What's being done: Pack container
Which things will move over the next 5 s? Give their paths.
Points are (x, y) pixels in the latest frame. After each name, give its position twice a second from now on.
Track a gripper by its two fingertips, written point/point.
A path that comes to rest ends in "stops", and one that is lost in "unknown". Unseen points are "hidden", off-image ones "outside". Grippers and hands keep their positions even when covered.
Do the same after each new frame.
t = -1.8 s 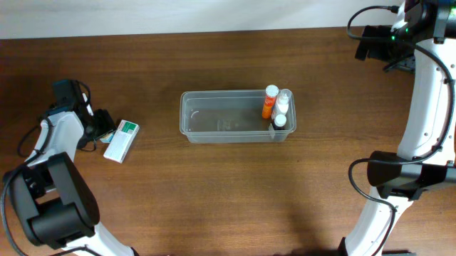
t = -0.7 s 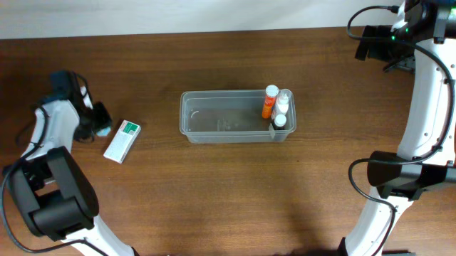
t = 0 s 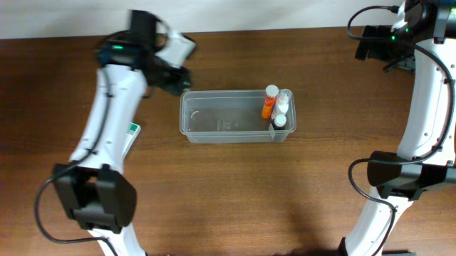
robot's left gripper: (184, 78)/(194, 84) (233, 90)/(237, 102) (246, 100)/(248, 112) (261, 107)/(261, 120) (261, 111)/(261, 124) (264, 112)/(264, 124) (263, 116)/(264, 128) stops

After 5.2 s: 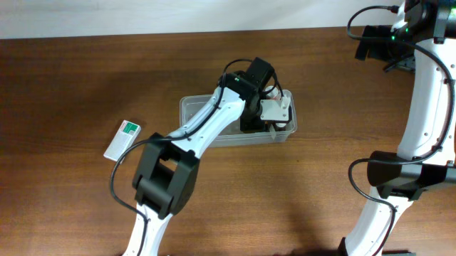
white Panadol medicine box: (122, 141) (122, 141) (122, 141) (122, 141) (122, 141) (122, 141) (122, 141) (122, 140) (134, 116) (175, 104) (214, 104)
robot's left gripper: (264, 113)/(264, 130) (246, 70)/(259, 106) (131, 80)/(169, 90) (100, 112)/(137, 115) (95, 125)/(129, 131) (105, 138)/(135, 146) (112, 143)/(137, 149) (119, 142)/(130, 145) (129, 123)/(140, 127) (161, 77)/(172, 85) (212, 89)/(219, 103)

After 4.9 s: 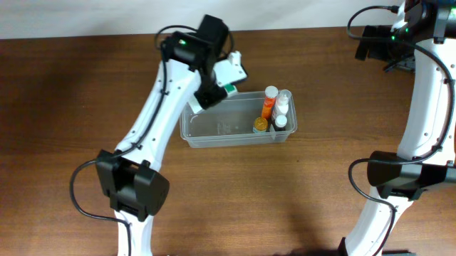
white Panadol medicine box: (212, 99) (221, 120) stops
robot's left gripper: (209, 90)/(216, 102) (215, 84)/(222, 101) (214, 86)/(223, 101) (210, 107)/(227, 112) (204, 118)/(221, 118) (204, 123)/(217, 121) (201, 125)/(207, 124) (204, 124)/(204, 124) (200, 124)/(200, 124) stops

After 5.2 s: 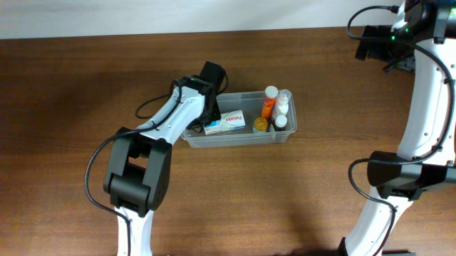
white Panadol medicine box: (224, 122) (230, 123) (235, 123) stops
robot's left gripper: (201, 121)/(201, 121) (203, 117)/(203, 117) (214, 118)/(214, 118) (217, 118)/(217, 118) (202, 106)/(208, 106) (163, 85)/(204, 84) (139, 108)/(183, 109) (147, 79)/(189, 75) (130, 133)/(165, 129) (122, 155)/(160, 155) (124, 160)/(163, 165)

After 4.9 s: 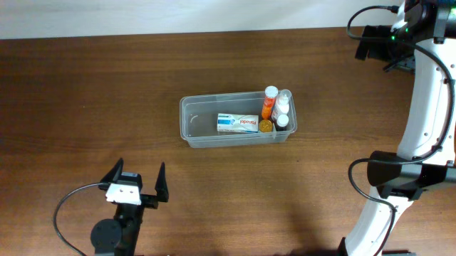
robot's right gripper: (360, 55)/(400, 65) (360, 55)/(400, 65) (360, 55)/(400, 65) (358, 55)/(398, 65) (303, 33)/(346, 33) (319, 57)/(365, 59) (326, 135)/(365, 134) (312, 158)/(346, 154) stops

